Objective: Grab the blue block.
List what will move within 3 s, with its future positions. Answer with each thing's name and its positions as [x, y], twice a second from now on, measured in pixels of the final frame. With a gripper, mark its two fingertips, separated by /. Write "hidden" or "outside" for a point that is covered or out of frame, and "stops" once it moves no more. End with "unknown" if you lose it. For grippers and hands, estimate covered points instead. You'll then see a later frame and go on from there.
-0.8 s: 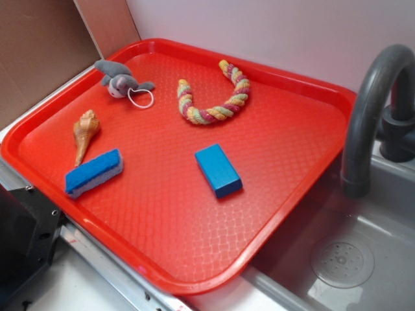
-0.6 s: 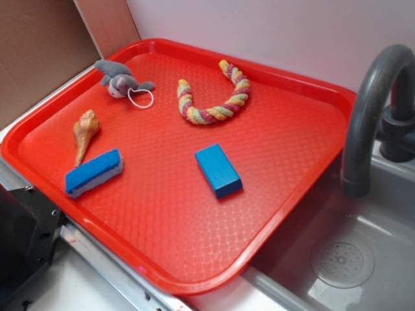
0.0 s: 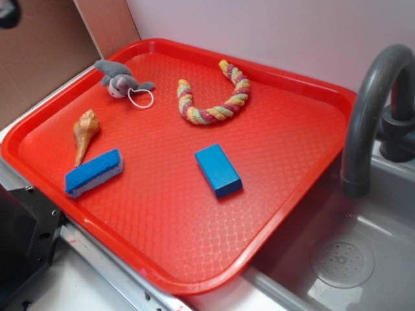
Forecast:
robot's right gripper: outside/[9, 34] [54, 81]/[116, 67] [129, 118]/[192, 95] [180, 151]/[235, 130] [185, 173]/[238, 156] [195, 182]/[244, 165] [200, 183]/[238, 170]

